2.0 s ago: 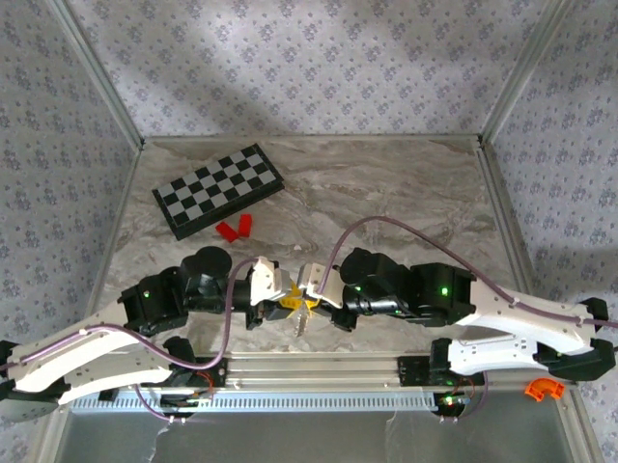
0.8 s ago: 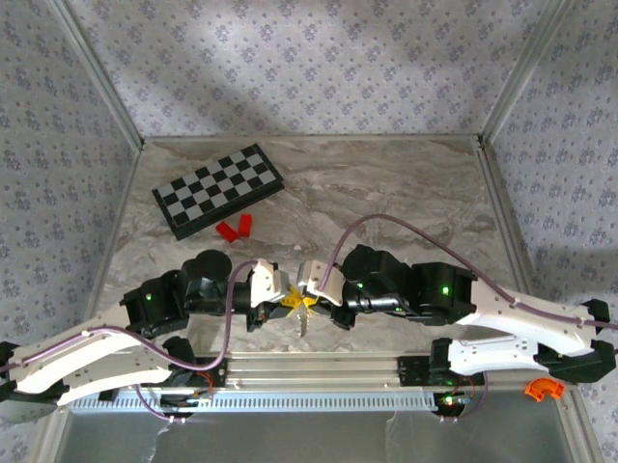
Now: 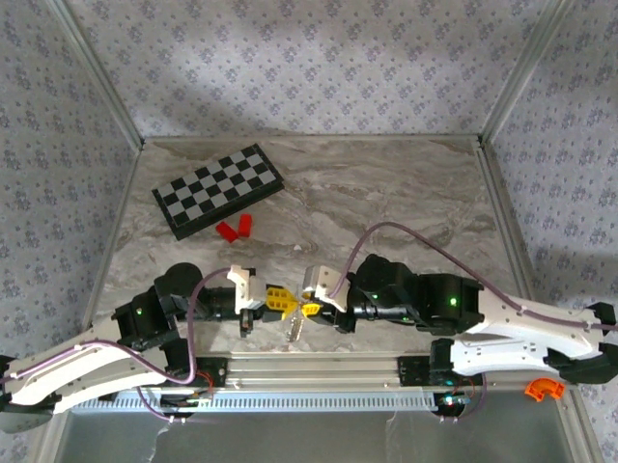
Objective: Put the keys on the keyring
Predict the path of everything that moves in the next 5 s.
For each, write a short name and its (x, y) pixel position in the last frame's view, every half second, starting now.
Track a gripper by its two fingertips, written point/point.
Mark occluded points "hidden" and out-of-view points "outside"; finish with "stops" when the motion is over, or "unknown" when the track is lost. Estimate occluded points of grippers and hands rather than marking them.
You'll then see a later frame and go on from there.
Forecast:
metal keyring plate with small rings: (296, 316) (295, 315) (298, 318) (298, 318) (298, 318) (297, 317) (299, 318) (305, 322) (310, 324) (307, 321) (305, 319)
robot's right gripper: (303, 307)/(305, 297) (303, 305)/(303, 303) (303, 307)/(304, 306) (304, 309)/(305, 307) (308, 320)/(312, 298) (301, 313)/(303, 301) (300, 307)/(300, 306) (305, 306)/(305, 306) (311, 310)/(311, 310) stops

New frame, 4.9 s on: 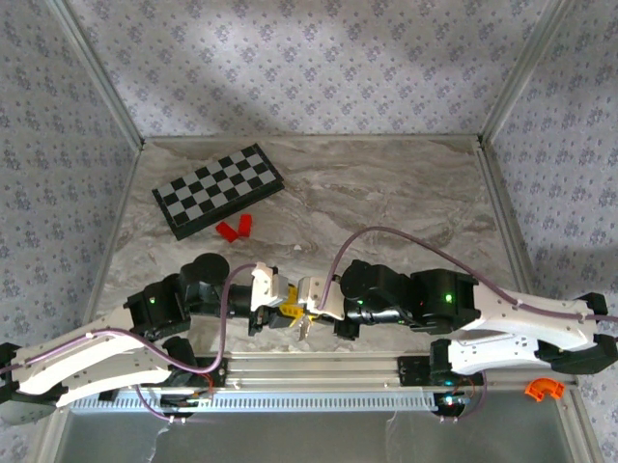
robot's left gripper: (304, 301)/(305, 310) (304, 306)/(304, 307) (302, 300)/(302, 300) (306, 300)/(306, 303) (308, 304)/(308, 304) (306, 299)/(306, 300) (310, 300)/(310, 300) (306, 301)/(306, 304) (302, 303)/(302, 303) (306, 298)/(306, 298) (300, 295)/(300, 297)
robot's right gripper: (309, 310)/(309, 310) (308, 309)/(309, 308) (306, 308)/(307, 301) (309, 307)/(309, 306) (313, 309)/(313, 309) (309, 306)/(310, 302) (310, 304)/(311, 303) (309, 304)/(309, 304) (306, 306)/(306, 305) (307, 301)/(307, 300) (302, 300)/(302, 299)

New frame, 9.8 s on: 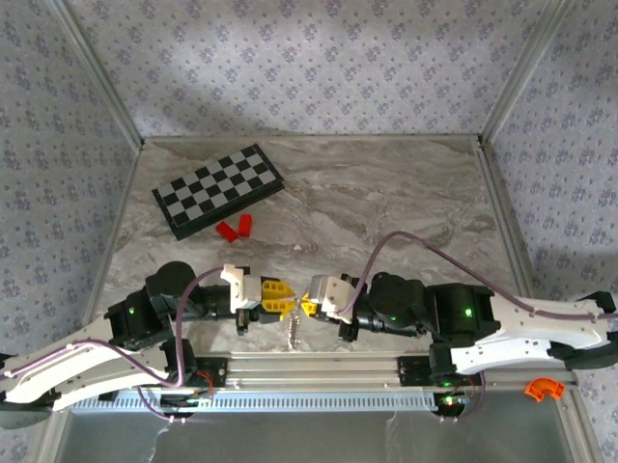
metal keyring plate with small rings: (295, 321) (299, 321) (304, 320) (308, 319) (301, 317) (305, 316) stops
robot's left gripper: (295, 293)/(296, 301) (295, 290)/(297, 304) (303, 296)/(303, 304) (302, 298)/(302, 298) (302, 290)/(302, 290) (306, 287)/(307, 295) (306, 297)/(306, 297) (305, 291)/(305, 291) stops
robot's right gripper: (304, 303)/(304, 302) (309, 306)/(309, 306) (310, 307)/(310, 307) (309, 304)/(310, 303) (306, 298)/(307, 296) (309, 296)/(309, 296) (312, 301)/(312, 301) (311, 303)/(314, 294) (310, 297)/(310, 296) (309, 299)/(309, 298) (308, 305)/(311, 293)

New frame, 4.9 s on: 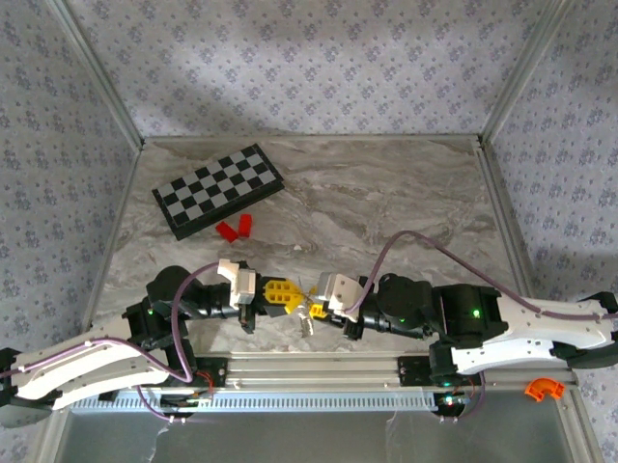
metal keyring plate with small rings: (304, 311) (302, 317) (301, 323) (302, 320) (304, 316) (306, 313) (316, 294) (338, 264) (350, 251) (346, 243) (342, 235)
key with yellow tag: (311, 296) (310, 297) (310, 297) (311, 297) (311, 296) (313, 294) (325, 279) (348, 250) (360, 233) (356, 223) (351, 213)
robot's left gripper: (303, 293)/(303, 293) (303, 295)/(303, 295) (302, 295)/(302, 295) (300, 298)/(300, 298) (300, 299)/(300, 299) (299, 296)/(299, 296) (296, 280)/(299, 293) (293, 272)/(301, 293) (292, 266)/(306, 299) (288, 261)/(308, 297) (270, 253)/(298, 282)
robot's right gripper: (308, 304)/(311, 293) (307, 308)/(310, 298) (306, 302)/(306, 300) (307, 300)/(307, 300) (309, 299)/(309, 299) (312, 295)/(312, 294) (320, 282)/(321, 282) (351, 248)/(351, 248) (366, 235)/(366, 235) (364, 224)/(364, 224) (354, 219)/(354, 219)

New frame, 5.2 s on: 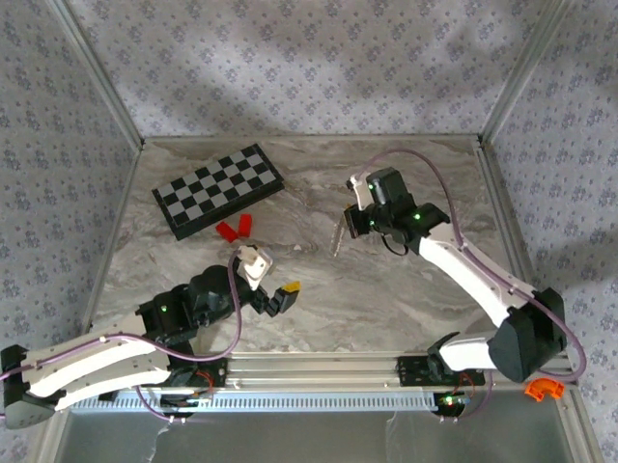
metal keyring plate with small rings: (340, 231) (335, 224) (335, 225) (333, 245) (330, 253) (331, 256) (332, 258) stops
key with yellow tag: (350, 209) (345, 204) (345, 213) (344, 235) (343, 254) (344, 270) (346, 280) (348, 287) (350, 294) stops
robot's left gripper: (268, 254)/(296, 281) (266, 257)/(295, 282) (268, 256)/(297, 281) (270, 257)/(298, 282) (268, 258)/(296, 283) (268, 259)/(296, 284) (268, 259)/(296, 283) (268, 259)/(296, 284) (270, 260)/(298, 285) (270, 259)/(298, 284) (242, 240)/(278, 255)
robot's right gripper: (348, 215)/(349, 214) (341, 203)/(341, 203) (344, 220)/(344, 220) (345, 240)/(345, 240) (343, 257)/(344, 257) (345, 273)/(345, 273) (347, 283)/(347, 283) (350, 290)/(350, 290) (351, 293)/(353, 293) (351, 294)/(365, 292) (370, 275)/(397, 271)

